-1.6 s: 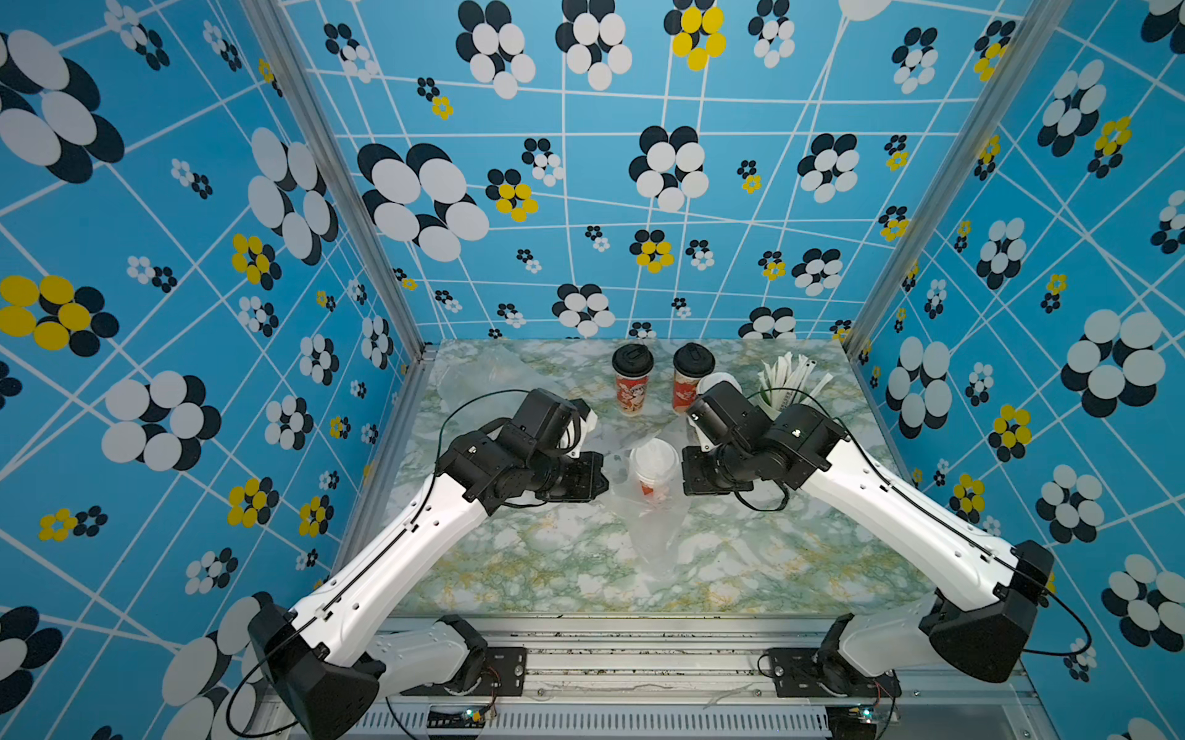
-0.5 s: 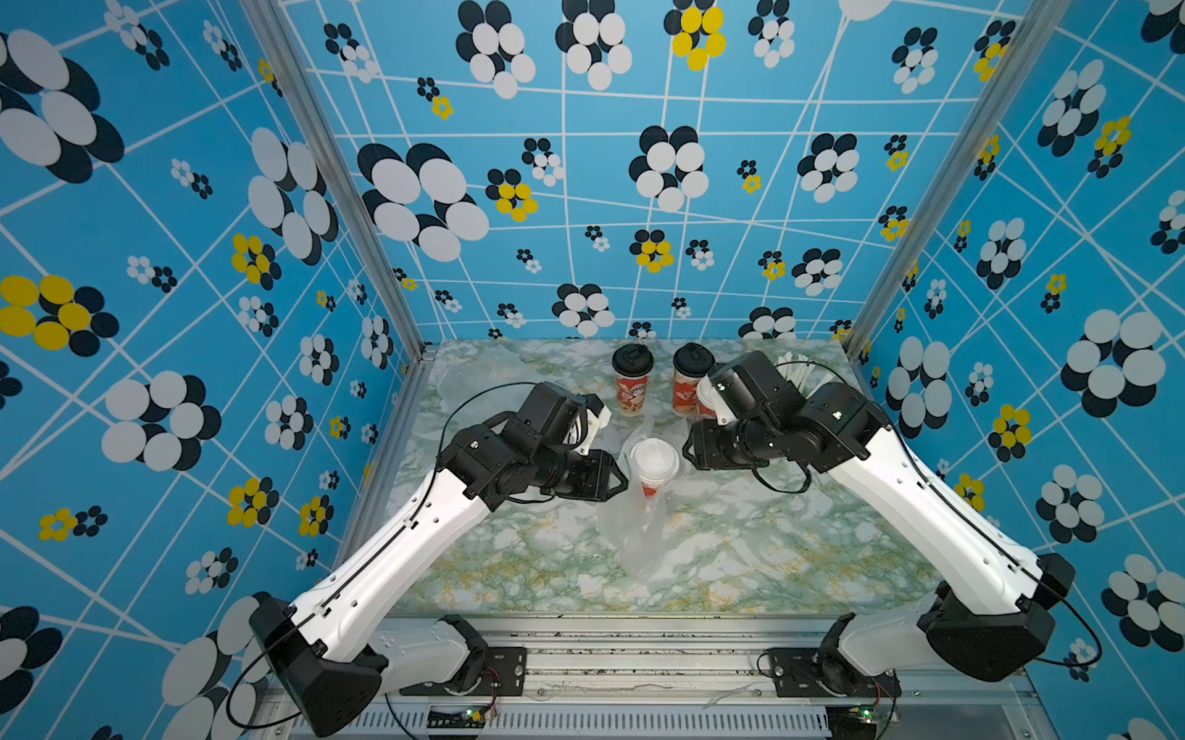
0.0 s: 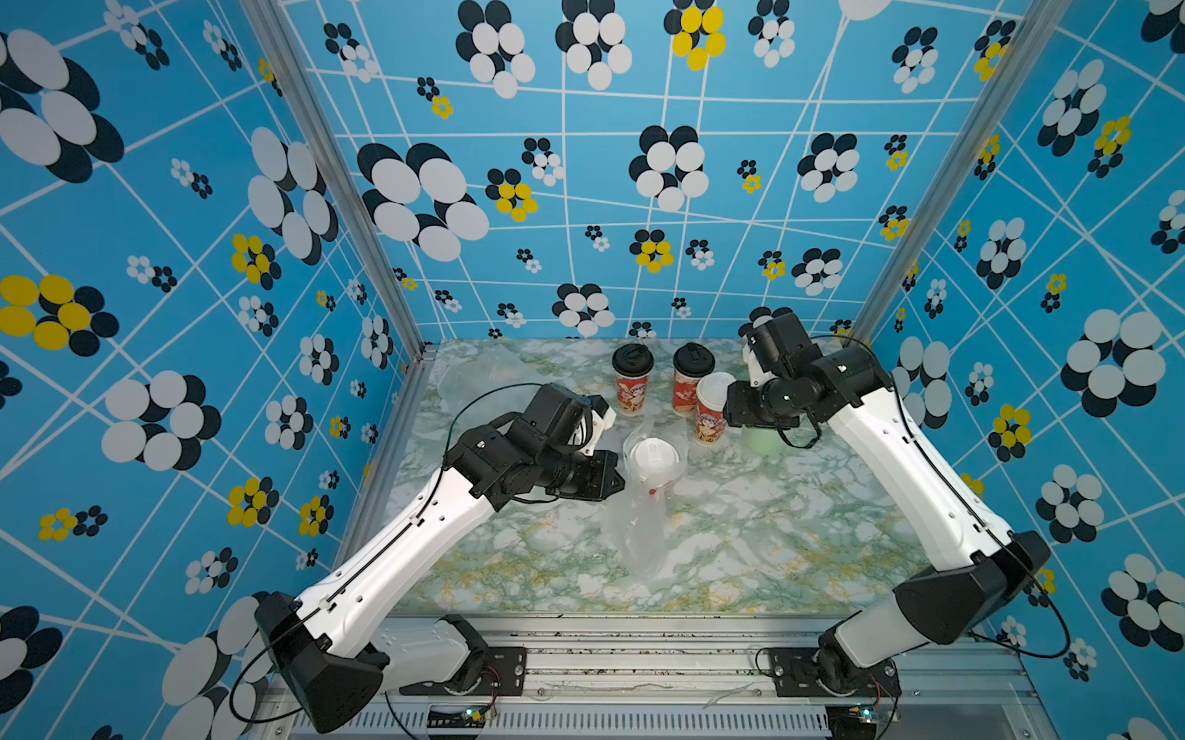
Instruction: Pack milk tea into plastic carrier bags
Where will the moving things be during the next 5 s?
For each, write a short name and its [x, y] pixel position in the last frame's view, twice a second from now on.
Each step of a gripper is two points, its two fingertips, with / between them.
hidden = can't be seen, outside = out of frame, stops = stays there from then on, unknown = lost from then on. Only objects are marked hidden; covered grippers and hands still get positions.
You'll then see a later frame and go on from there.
robot's left gripper: [626, 484]/[626, 484] [652, 491]/[652, 491] [676, 492]/[676, 492] [673, 501]/[673, 501] [660, 494]/[660, 494] [643, 500]/[643, 500] [607, 511]/[607, 511] [611, 512]/[621, 512] [622, 512]/[624, 512] stops
robot's right gripper: [724, 414]/[751, 416] [705, 393]/[735, 393] [687, 455]/[728, 454] [675, 487]/[710, 487] [667, 517]/[705, 513] [675, 530]/[693, 529] [703, 534]/[704, 534] [679, 533]/[701, 531] [684, 478]/[712, 477] [722, 420]/[753, 424] [711, 383]/[746, 387]

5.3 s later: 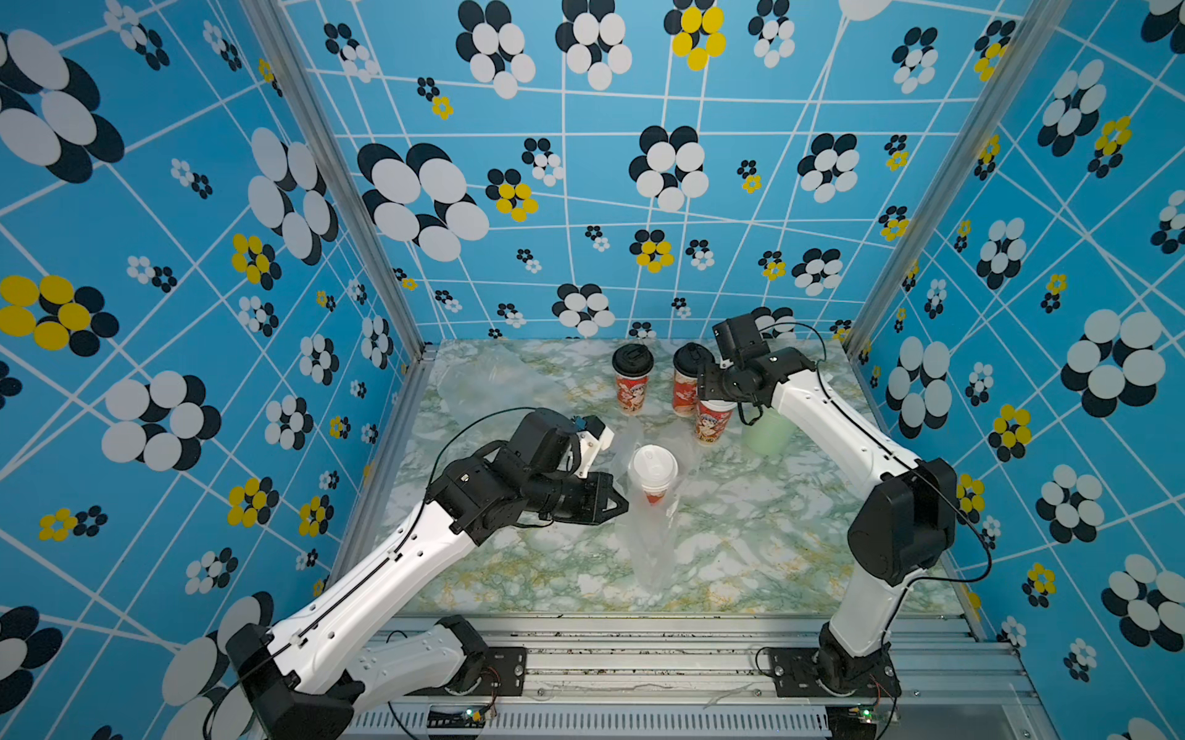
red cup with white lid: [715, 407] [715, 407] [715, 407] [715, 407] [720, 409] [735, 403] [733, 410] [713, 414] [667, 438] [670, 461] [678, 493]
robot's right gripper: [703, 384]/[737, 385] [705, 381]/[741, 381] [703, 386]/[738, 386] [703, 386]/[738, 386] [708, 388]/[740, 387] [734, 367]/[772, 367] [732, 384]/[773, 382] [724, 388]/[766, 387] [672, 409]/[711, 405] [668, 430]/[708, 424] [668, 451]/[708, 442]

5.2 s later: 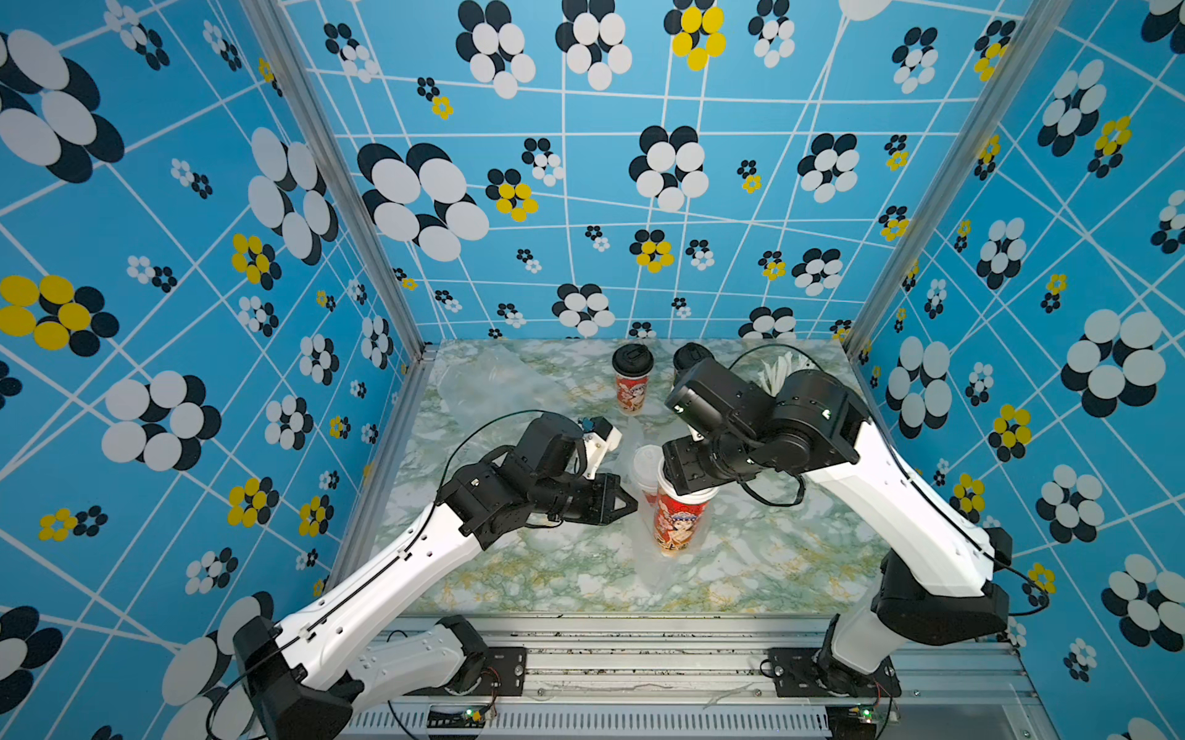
red cup with white lid: [681, 505] [675, 512] [659, 505] [659, 524] [659, 531] [658, 535] [657, 539] stops
robot's left gripper: [639, 504]/[639, 504] [637, 505]/[637, 505] [639, 506]/[639, 506] [640, 504]/[640, 504] [639, 502]/[640, 502] [640, 499]/[640, 499] [632, 498]/[639, 498] [614, 473]/[636, 473] [605, 461]/[630, 461] [617, 460]/[636, 460] [616, 457]/[635, 457]
robot's right gripper: [668, 472]/[706, 461] [664, 486]/[702, 476] [652, 480]/[689, 474] [645, 502]/[681, 495] [647, 519]/[682, 510] [645, 520]/[680, 511] [641, 506]/[689, 495] [680, 450]/[725, 448] [754, 405]/[793, 413] [815, 376]/[838, 385] [780, 375]/[796, 381]

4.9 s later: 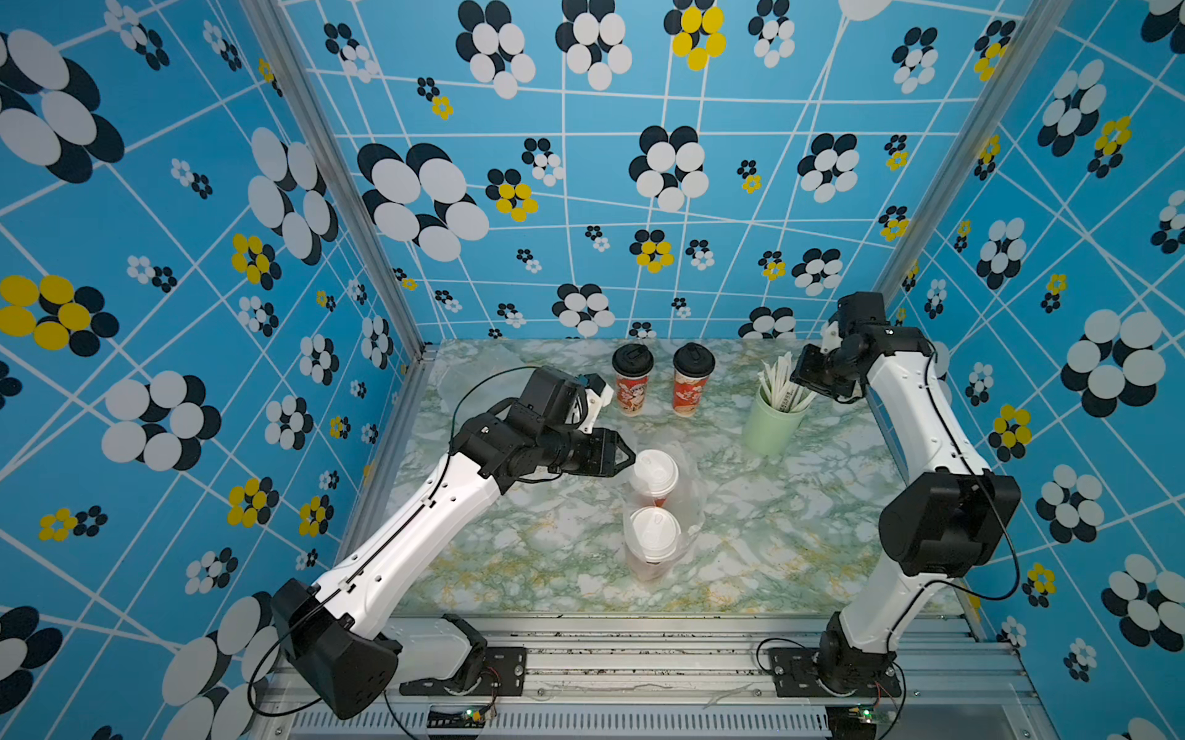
white wrapped straw: [774, 398] [774, 398] [774, 398] [777, 399] [779, 396] [781, 379] [757, 363] [694, 408] [667, 422] stops
robot's left gripper: [617, 456]/[636, 457] [616, 456]/[634, 456] [616, 457]/[634, 457] [617, 458]/[635, 457] [618, 458]/[636, 457] [619, 459]/[636, 458] [619, 455]/[637, 455] [622, 448]/[627, 448] [622, 445]/[622, 445] [616, 438]/[635, 439] [635, 431]/[637, 431]
robot's right gripper: [792, 378]/[808, 384] [756, 376]/[771, 377] [755, 374]/[765, 373] [765, 378]/[773, 377] [773, 371]/[776, 371] [793, 351]/[795, 351] [788, 339]/[789, 339] [714, 382]/[714, 382] [674, 390]/[675, 389] [665, 389]/[666, 389] [689, 378]/[690, 378]

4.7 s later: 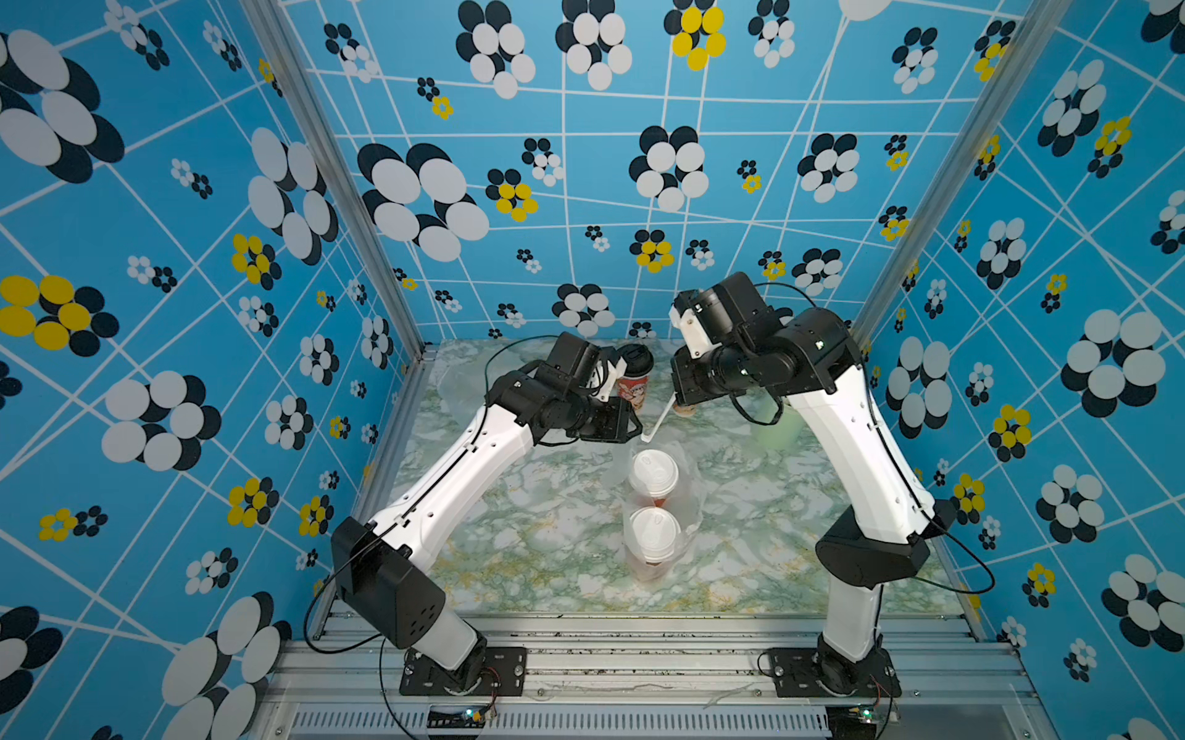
white wrapped straw: [663, 414] [658, 417] [654, 420] [650, 426] [649, 448] stops
robot's left gripper: [623, 427]/[642, 428] [637, 428]/[637, 428] [639, 421]/[639, 421] [640, 422]/[640, 422] [636, 428]/[636, 428] [635, 424]/[639, 424] [619, 424]/[633, 423] [603, 453]/[618, 453] stops
robot's right gripper: [676, 383]/[677, 383] [688, 380]/[689, 379] [675, 389]/[676, 389] [660, 392]/[660, 392] [654, 416]/[654, 416] [640, 427]/[660, 420] [725, 363]/[749, 362] [797, 372]/[811, 374] [820, 373]/[830, 376] [825, 372]/[825, 372] [839, 355]/[844, 357]

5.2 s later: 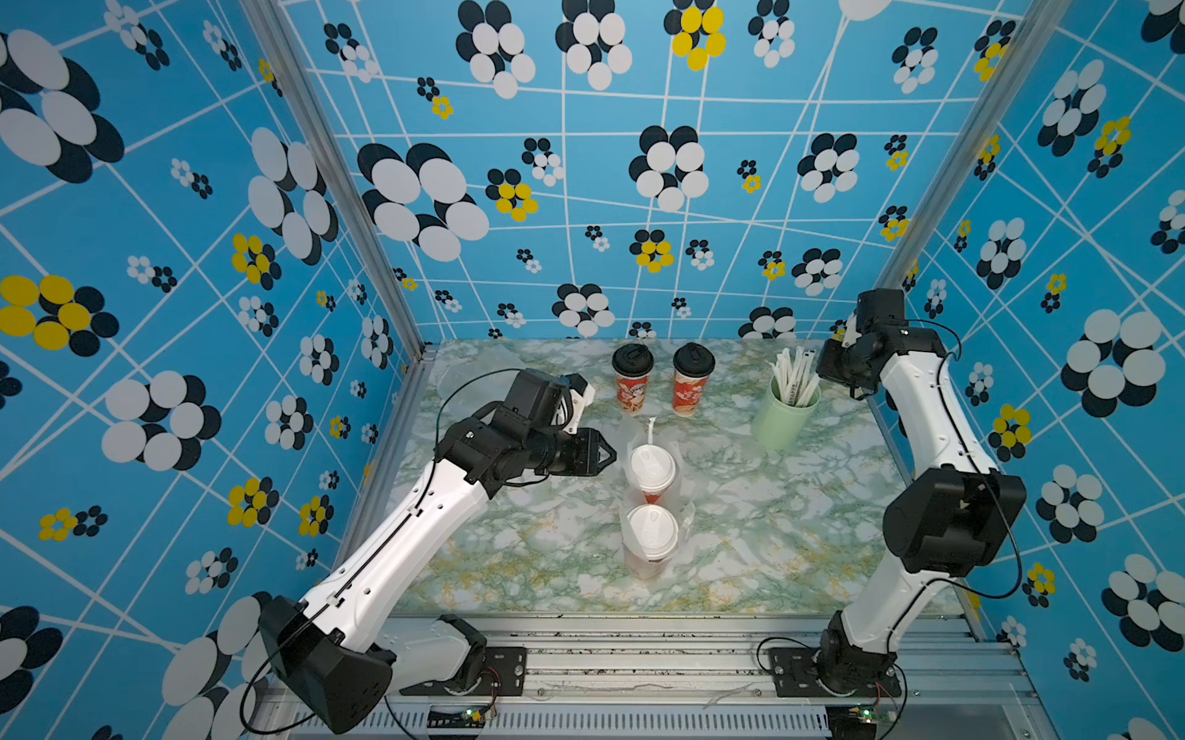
white wrapped straw: [792, 396] [792, 396] [790, 396] [789, 395] [804, 379] [795, 368] [737, 406] [670, 492] [659, 509] [656, 530] [650, 544]
robot's left gripper: [602, 455]/[617, 455] [602, 455]/[617, 454] [601, 454]/[616, 453] [600, 453]/[615, 453] [597, 456]/[613, 455] [592, 469]/[615, 469] [608, 502]/[634, 503] [630, 525]/[631, 525] [635, 533]/[635, 533] stops
robot's right gripper: [825, 370]/[833, 373] [812, 360]/[818, 362] [807, 360]/[813, 362] [804, 364]/[807, 365] [831, 334]/[832, 334] [847, 309]/[848, 309] [768, 347]/[768, 347] [678, 440]/[678, 440] [669, 455]/[669, 455] [654, 487]/[655, 486] [648, 504]/[649, 504]

